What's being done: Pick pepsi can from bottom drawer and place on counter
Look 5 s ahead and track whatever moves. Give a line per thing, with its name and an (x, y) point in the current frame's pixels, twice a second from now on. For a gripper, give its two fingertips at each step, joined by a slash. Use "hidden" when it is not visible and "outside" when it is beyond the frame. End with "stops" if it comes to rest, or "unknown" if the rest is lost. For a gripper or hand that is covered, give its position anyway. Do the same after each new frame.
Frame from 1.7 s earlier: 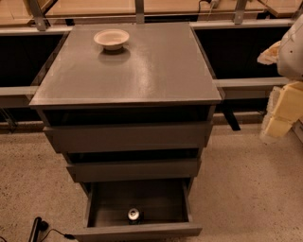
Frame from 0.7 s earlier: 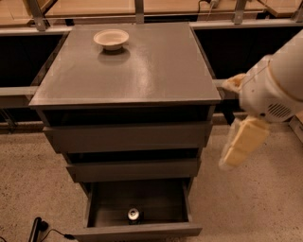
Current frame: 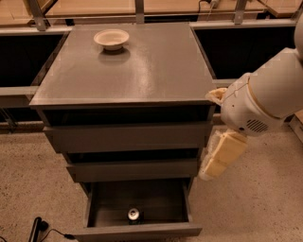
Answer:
robot gripper: (207, 96)/(204, 176) (195, 119)/(187, 191) (190, 133)/(177, 198) (186, 139)/(171, 199) (169, 147)/(158, 207) (161, 165)/(149, 219) (157, 173)/(146, 223) (156, 176)/(146, 225) (153, 184)/(148, 232) (151, 191)/(146, 236) (149, 192)/(145, 237)

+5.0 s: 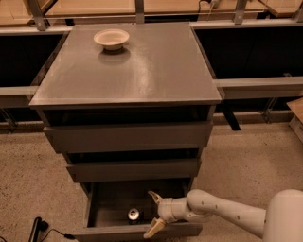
robot gripper: (149, 192)/(145, 237) (143, 190)/(142, 227) (141, 193)/(141, 223) (139, 197)/(140, 223) (137, 199)/(137, 225) (136, 200)/(136, 223) (135, 201)/(134, 220) (133, 201)/(134, 221) (132, 201)/(132, 221) stops

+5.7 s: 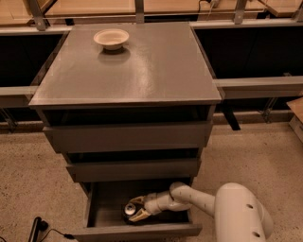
blue pepsi can: (131, 213) (133, 210) (135, 208) (137, 201) (138, 195) (138, 186) (133, 166) (132, 137) (139, 115) (150, 95) (155, 89)
robot gripper: (129, 202)/(130, 220) (131, 199)/(132, 218) (133, 195)/(135, 216) (133, 189)/(137, 210) (134, 183)/(140, 205) (134, 173)/(140, 196) (126, 151)/(135, 175) (124, 120)/(135, 144) (132, 95)/(141, 120) (146, 75)/(150, 98) (151, 68)/(154, 90)

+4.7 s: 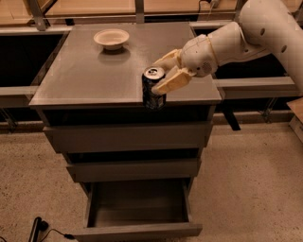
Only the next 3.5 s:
blue pepsi can: (154, 89) (152, 84) (145, 68) (152, 58) (161, 60) (168, 64) (167, 65) (166, 66)
robot gripper: (151, 68)/(153, 90) (149, 62)/(151, 85) (141, 46)/(143, 70) (151, 38)/(148, 58) (161, 41)/(156, 57) (168, 48)/(161, 60) (168, 48)/(160, 60) (179, 39)/(158, 69)

